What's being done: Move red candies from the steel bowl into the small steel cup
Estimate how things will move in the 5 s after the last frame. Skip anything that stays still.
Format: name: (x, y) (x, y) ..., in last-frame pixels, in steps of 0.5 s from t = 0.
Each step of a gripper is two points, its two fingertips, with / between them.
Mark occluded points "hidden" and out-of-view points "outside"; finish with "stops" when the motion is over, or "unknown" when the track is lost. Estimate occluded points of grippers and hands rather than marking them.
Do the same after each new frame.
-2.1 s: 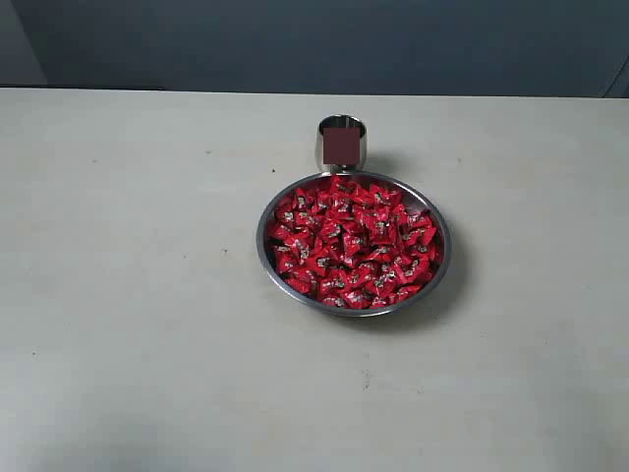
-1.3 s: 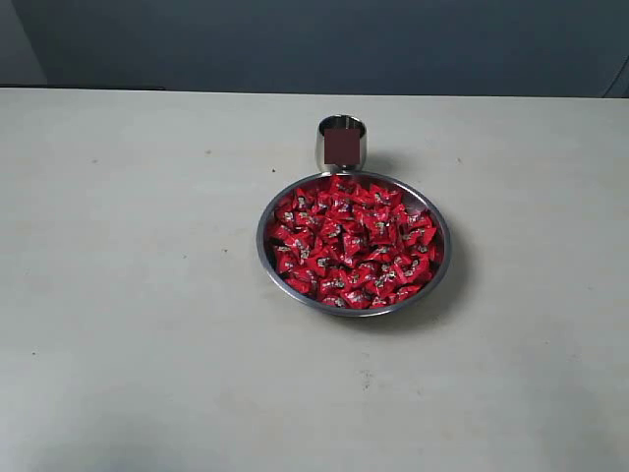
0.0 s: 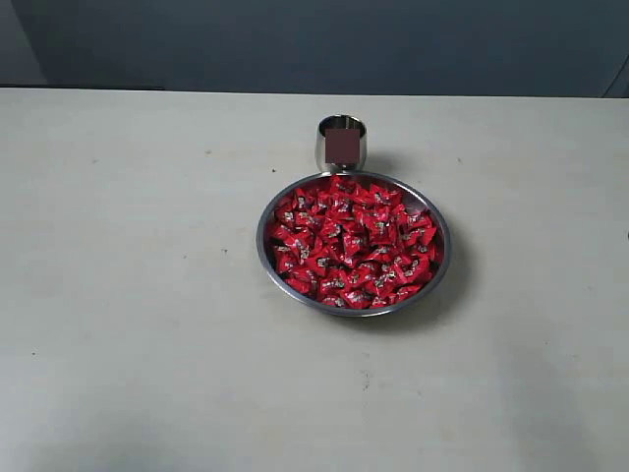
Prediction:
red wrapped candy: (381, 229) (381, 229) (381, 229) (381, 229) (388, 193) (371, 143) (348, 98) hidden hidden hidden hidden
red wrapped candy: (368, 220) (368, 220) (368, 220) (368, 220) (368, 220) (368, 220) (368, 220) (368, 220) (368, 220) (368, 220) (366, 184)
robot's right gripper: outside (491, 213)/(492, 213) (401, 202)/(431, 202) (377, 237)/(403, 233) (394, 202)/(394, 202) (376, 122)/(377, 122) (346, 106)/(347, 106) (331, 114)/(352, 112) (366, 166)/(390, 163) (391, 202)/(417, 199) (356, 217)/(387, 217)

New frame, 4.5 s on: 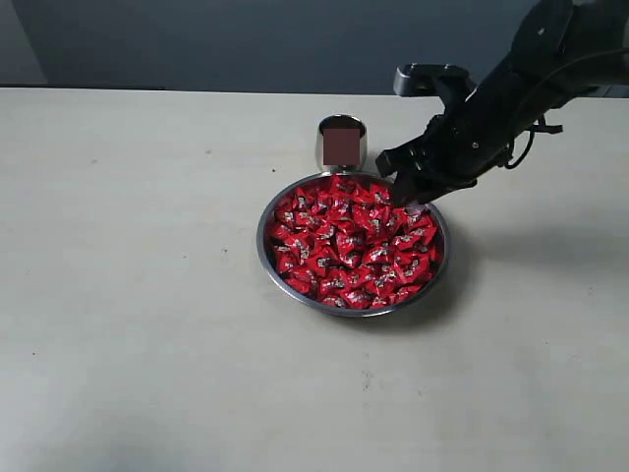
red wrapped candy: (368, 220) (366, 184) (365, 148) (364, 126) hidden hidden hidden hidden hidden (345, 140) (345, 140)
red wrapped candy: (360, 215) (360, 216) (360, 218) (360, 218) (360, 218) (360, 218) (360, 218) (359, 218) (358, 218) (356, 196) (353, 141)
robot's right gripper: (391, 202)/(417, 199) (356, 217)/(387, 217) (359, 182)/(372, 182) (340, 86)/(353, 85) (333, 116)/(345, 115) (330, 98)/(362, 95) (348, 142)/(384, 141) (321, 192)/(358, 187) (341, 233)/(368, 230) (344, 204)/(359, 202) (345, 196)/(360, 195)

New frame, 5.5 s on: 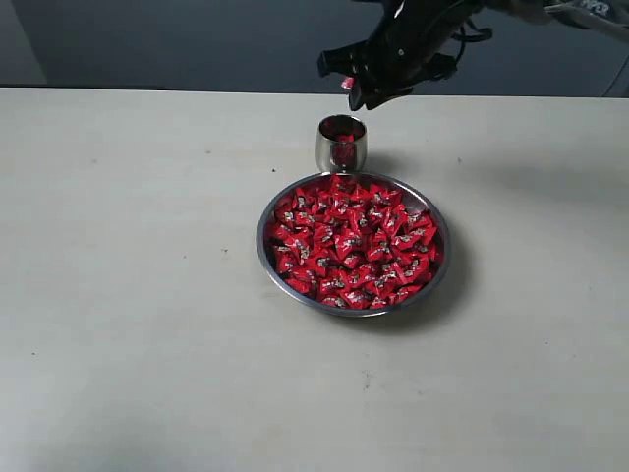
red wrapped candy: (349, 87) (339, 108) hidden hidden hidden hidden hidden hidden hidden hidden hidden
red wrapped candy: (359, 220) (359, 220) (359, 220) (359, 220) (359, 220) (359, 220) (350, 163) (345, 134) (346, 137) (346, 137) hidden
robot's right gripper: (348, 109)/(362, 109) (339, 128)/(353, 127) (338, 107)/(369, 105) (343, 181)/(375, 176) (341, 209)/(372, 205) (344, 223)/(367, 220) (345, 116)/(345, 116) (340, 126)/(351, 125) (339, 128)/(367, 126) (294, 167)/(322, 161) (306, 230)/(333, 225)

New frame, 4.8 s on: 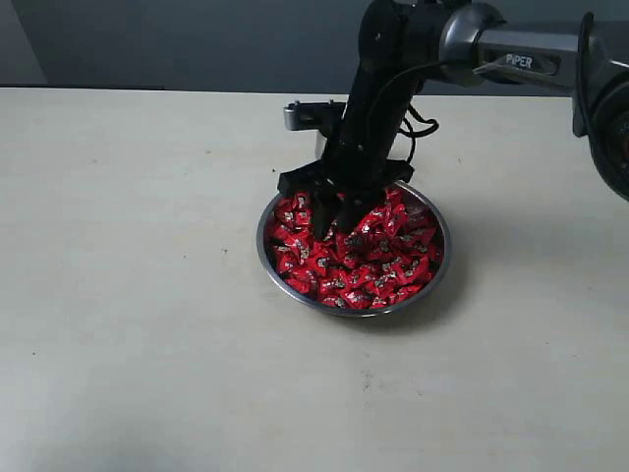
red wrapped candy: (324, 234) (324, 236) (326, 224) (326, 165) (333, 138) (339, 133) hidden hidden (341, 137) hidden hidden
red wrapped candy: (348, 242) (352, 243) (352, 240) (353, 237) (353, 237) (353, 237) (353, 237) (353, 237) (353, 237) (352, 238) (345, 194)
robot's right gripper: (311, 237)/(339, 232) (306, 243)/(333, 239) (326, 220)/(327, 220) (321, 155)/(322, 155) (344, 104)/(344, 104) (318, 110)/(362, 115) (349, 126)/(379, 126) (357, 226)/(401, 225) (335, 241)/(378, 237) (333, 249)/(370, 243) (342, 212)/(354, 211)

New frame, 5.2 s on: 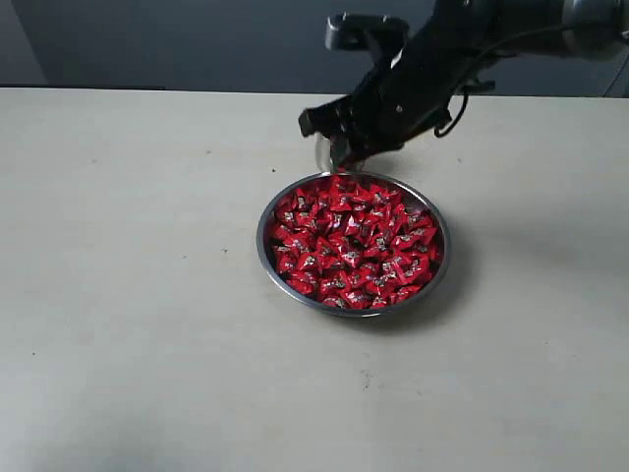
red wrapped candy: (341, 163) (339, 130) (338, 131) hidden hidden hidden hidden (338, 133) hidden hidden (338, 133)
red wrapped candy: (340, 202) (340, 202) (340, 202) hidden hidden hidden hidden (331, 197) (332, 198) (333, 198) (331, 92)
robot's right gripper: (332, 160)/(344, 159) (327, 109)/(338, 109) (329, 100)/(355, 101) (329, 153)/(357, 149) (275, 239)/(302, 226) (290, 274)/(315, 259) (316, 208)/(316, 208) (340, 110)/(341, 110) (309, 153)/(341, 148) (319, 202)/(343, 196) (336, 101)/(337, 101)

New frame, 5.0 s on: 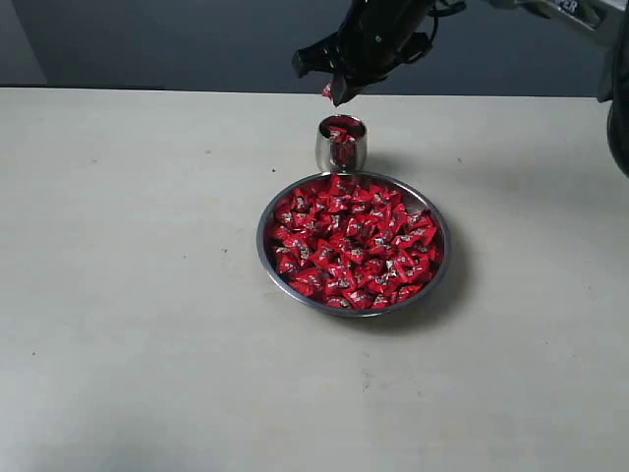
red wrapped candy: (331, 92) (338, 111) (343, 126) (343, 126) (343, 126) hidden (343, 126) (344, 126) (348, 126) hidden (348, 126)
red wrapped candy: (352, 227) (352, 227) (352, 227) (352, 227) (354, 226) (341, 177) (330, 93) (336, 128) (341, 131) hidden (341, 131)
robot's right gripper: (336, 101)/(337, 101) (329, 121)/(364, 115) (309, 140)/(340, 133) (334, 226)/(364, 214) (333, 231)/(362, 219) (341, 174)/(341, 173) (329, 83)/(329, 83) (331, 133)/(341, 131) (325, 91)/(355, 87) (331, 219)/(360, 211) (342, 260)/(369, 247)

